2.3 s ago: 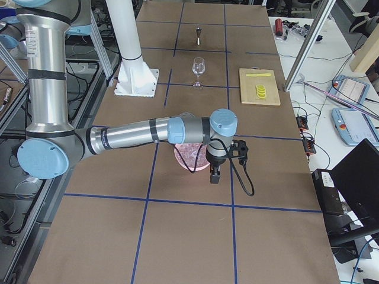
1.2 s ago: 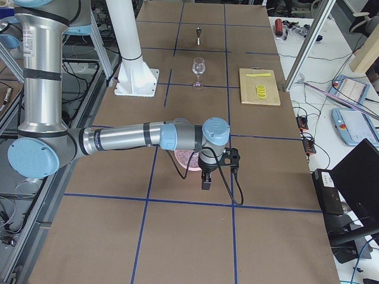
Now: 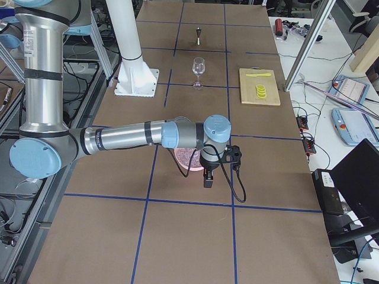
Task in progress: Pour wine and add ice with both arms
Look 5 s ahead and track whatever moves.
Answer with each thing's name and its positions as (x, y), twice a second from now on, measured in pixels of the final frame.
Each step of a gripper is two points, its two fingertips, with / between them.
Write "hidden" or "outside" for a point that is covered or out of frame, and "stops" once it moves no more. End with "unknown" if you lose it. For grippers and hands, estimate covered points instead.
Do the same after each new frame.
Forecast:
robot's left gripper: outside/(215, 2) (211, 12)/(207, 16) (202, 12)/(196, 17) (199, 19)/(194, 23) (198, 26)/(193, 30) (198, 31)/(194, 36) (200, 29)/(197, 35) (200, 34)/(198, 40) (200, 34)/(198, 40) stops

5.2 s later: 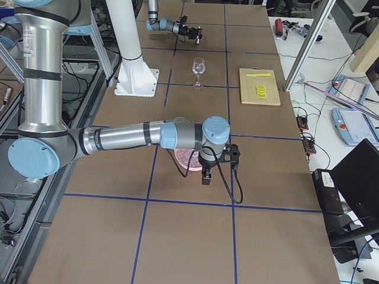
steel jigger: (198, 35) (198, 38) (197, 41) (197, 44) (198, 46) (198, 48) (198, 49) (198, 50) stops
robot's left gripper: (201, 37)/(200, 38) (201, 36)/(200, 37) (200, 43)/(199, 44) (201, 49)/(200, 51) (201, 48)/(200, 50) (201, 52)/(199, 54) (202, 55)/(200, 57) stops

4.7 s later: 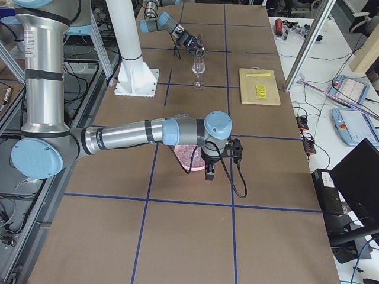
steel jigger: (200, 51) (201, 51) (202, 51) (203, 51) (204, 50) (204, 45) (205, 40) (204, 37) (203, 34) (201, 31) (200, 32)
robot's left gripper: (205, 54)/(203, 56) (206, 54)/(204, 56) (207, 54)/(205, 56) (208, 52)/(206, 54) (208, 51)/(206, 52) (209, 46)/(207, 48) (208, 43)/(206, 45) (208, 35)/(207, 37) (206, 30)/(205, 31) (203, 34)/(202, 35) (202, 35)/(202, 36)

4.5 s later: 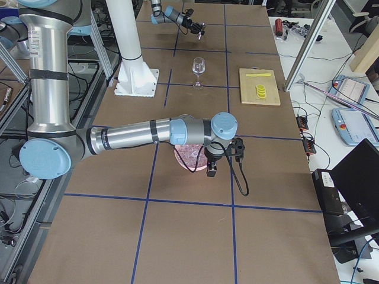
robot's left gripper: (203, 34)/(202, 35) (202, 35)/(202, 36) (201, 37)/(200, 38) (200, 37)/(199, 38) (200, 38)/(199, 39) (200, 37)/(198, 40) (199, 37)/(196, 40) (196, 36)/(191, 40) (192, 35)/(186, 40) (192, 25)/(187, 30) (196, 18)/(192, 23)
robot's right gripper: (209, 153)/(209, 172) (209, 153)/(209, 172) (209, 153)/(209, 172) (209, 153)/(209, 172) (209, 153)/(209, 172) (209, 153)/(208, 173) (209, 153)/(208, 173) (209, 154)/(208, 173) (208, 154)/(208, 174) (208, 153)/(208, 172) (204, 137)/(205, 154)

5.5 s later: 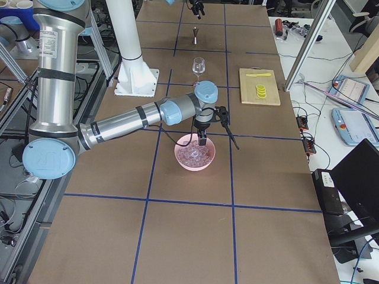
clear ice cube: (197, 157) (197, 157) (197, 157) (197, 157) (197, 157) (197, 157) (197, 157) (197, 155) (202, 143) (209, 108) (208, 85)
robot's right gripper: (198, 127)/(200, 144) (197, 130)/(201, 145) (196, 138)/(201, 152) (191, 142)/(196, 155) (190, 144)/(194, 157) (190, 147)/(194, 159) (191, 148)/(195, 159) (192, 152)/(193, 156) (199, 137)/(200, 141) (210, 105)/(210, 109) (210, 81)/(209, 85)

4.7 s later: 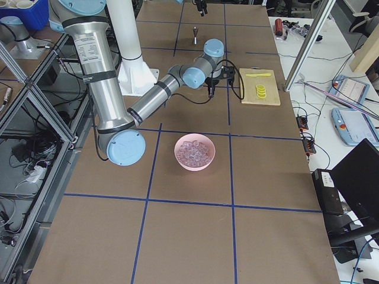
clear ice cube: (211, 97) (207, 80) (202, 64) (201, 62) (200, 60) (199, 59) hidden hidden hidden (198, 71) (198, 71)
robot's left gripper: (205, 15)/(202, 17) (211, 11)/(206, 14) (212, 9)/(208, 13) (212, 9)/(208, 13) (213, 9)/(208, 12) (213, 9)/(208, 12) (213, 8)/(209, 12) (215, 5)/(211, 10) outside outside outside
robot's right gripper: (210, 96)/(210, 100) (209, 75)/(208, 79) (205, 61)/(204, 65) (200, 59)/(199, 62) (200, 55)/(199, 59) (201, 53)/(199, 60) (205, 54)/(201, 66) (214, 79)/(211, 92) (219, 117)/(221, 132) (218, 150)/(223, 168) (217, 156)/(223, 176)

